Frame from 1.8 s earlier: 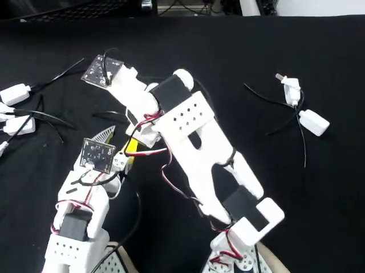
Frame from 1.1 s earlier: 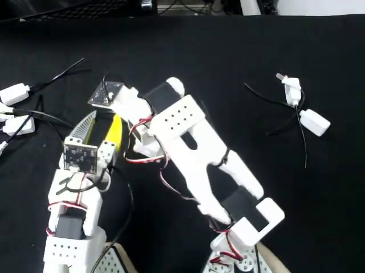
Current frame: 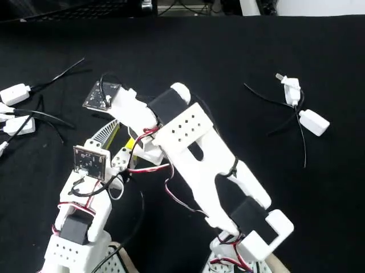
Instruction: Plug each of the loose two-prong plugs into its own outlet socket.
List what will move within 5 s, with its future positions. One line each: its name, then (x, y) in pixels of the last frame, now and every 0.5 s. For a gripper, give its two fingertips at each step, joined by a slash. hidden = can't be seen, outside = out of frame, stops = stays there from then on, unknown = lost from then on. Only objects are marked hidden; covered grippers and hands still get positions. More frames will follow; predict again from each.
left gripper: (120, 118)/(137, 133) (123, 123)/(139, 137) (125, 126)/(141, 139) (87, 129)/(108, 127) (78, 135)/(99, 133) stops
right gripper: (158, 133)/(167, 122) (159, 133)/(167, 122) (159, 133)/(167, 122) (165, 128)/(175, 119) (163, 118)/(177, 113) (167, 118)/(182, 118) (166, 114)/(181, 118) (166, 115)/(180, 121) stops

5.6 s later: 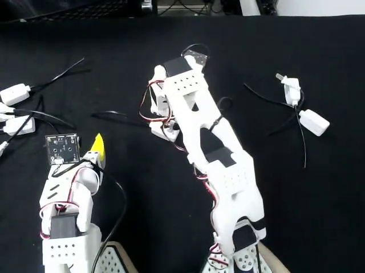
white outlet socket with black cord: (165, 131) (164, 131) (164, 131) (164, 130) (161, 131) stops
white two-prong plug with black cord: (170, 118) (170, 119) (170, 119) (171, 120) (168, 125) (168, 125) hidden hidden hidden hidden hidden
right gripper: (166, 118)/(179, 123) (167, 120)/(179, 125) (167, 121)/(179, 125) (168, 120)/(180, 124) (165, 123)/(177, 126) (165, 123)/(177, 126) (161, 116)/(174, 115) (156, 110)/(171, 103) (152, 117)/(167, 106) (150, 134)/(162, 120) (153, 136)/(163, 122)

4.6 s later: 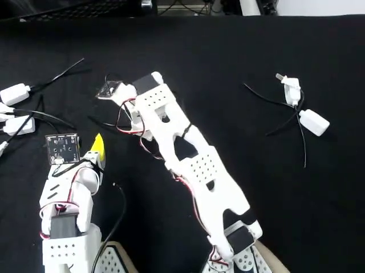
white outlet socket with black cord: (156, 131) (160, 131) (160, 120) (164, 102) (172, 82) (171, 70) (164, 65) stops
white two-prong plug with black cord: hidden hidden hidden hidden (171, 87) (163, 80) (152, 72) stops
left gripper: (78, 135)/(99, 133) (78, 135)/(99, 133) (78, 135)/(99, 133) (78, 135)/(99, 133) (78, 135)/(99, 133) (78, 135)/(99, 133) (78, 135)/(99, 133) (78, 135)/(99, 133) (78, 135)/(99, 133) (86, 139)/(106, 137) (94, 141)/(115, 141)
right gripper: (149, 137)/(161, 122) (154, 136)/(164, 122) (155, 127)/(164, 112) (161, 108)/(171, 96) (171, 88)/(184, 80) (168, 73)/(182, 67) (160, 64)/(175, 59) (171, 65)/(188, 59) (181, 65)/(201, 60) (240, 70)/(260, 69) (285, 81)/(304, 80)

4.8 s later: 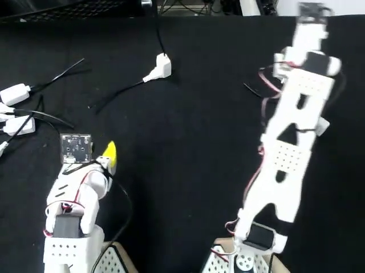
white outlet socket with black cord: (164, 65) (164, 65) (164, 65) (164, 65) (164, 65) (164, 65) (159, 63) (148, 55) stops
white two-prong plug with black cord: (153, 75) (153, 75) (153, 75) (153, 75) (153, 75) (153, 75) (152, 74) (146, 67) stops
white outlet socket with black cord: hidden hidden (292, 92) (293, 93) (275, 88) (231, 80) (194, 106) (163, 115) (159, 122) stops
white outlet socket with black cord: (314, 122) (314, 122) (314, 122) hidden hidden hidden (254, 72) stops
white two-prong plug with black cord: hidden hidden (288, 81) (282, 84) (269, 78) (213, 70) hidden (196, 68) stops
left gripper: (92, 141)/(112, 140) (98, 142)/(118, 142) (104, 143)/(124, 143) stops
right gripper: (283, 74)/(302, 75) (289, 92)/(307, 88) (295, 109)/(311, 101) (295, 113)/(302, 107) (276, 96)/(282, 90) (237, 72)/(244, 68) (189, 91)/(196, 87) (160, 98)/(167, 94) (156, 105)/(163, 103) (153, 107)/(164, 106) (153, 105)/(171, 105)

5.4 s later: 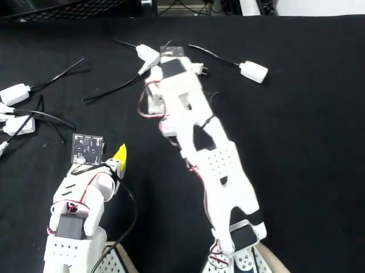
white outlet socket with black cord: (168, 123) (177, 121) (182, 120) stops
left gripper: (104, 143)/(124, 143) (104, 143)/(124, 143) (97, 144)/(117, 144) (75, 146)/(97, 145) (50, 147)/(70, 143) (25, 148)/(44, 142) (13, 148)/(28, 142) (5, 149)/(15, 143) (2, 147)/(9, 142) (8, 140)/(15, 137) (14, 134)/(21, 132)
right gripper: (162, 106)/(180, 106) (176, 99)/(194, 98) (212, 98)/(229, 100) (253, 105)/(270, 110) stops

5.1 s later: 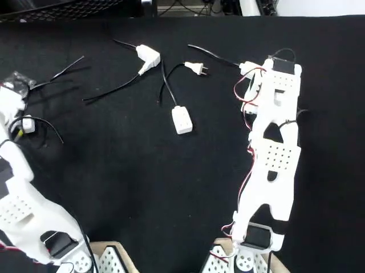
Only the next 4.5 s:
white two-prong plug with black cord: hidden hidden hidden hidden (139, 53) (144, 38) (142, 34) (137, 33) (133, 33) (130, 34)
left gripper: (15, 133)/(22, 131) (46, 112)/(52, 111) (76, 92)/(83, 91) (107, 73)/(115, 73) (139, 57)/(149, 57) (142, 40)/(152, 34) (140, 35)/(148, 28) (136, 34)/(144, 26) (133, 35)/(140, 26) (131, 35)/(137, 27)
right gripper: (253, 107)/(270, 112) (253, 107)/(270, 112) (253, 107)/(270, 112) (247, 105)/(263, 106) (231, 100)/(245, 91) (233, 94)/(243, 82) (230, 85)/(238, 71) (226, 75)/(233, 61) (216, 68)/(227, 56) (205, 61)/(220, 53)

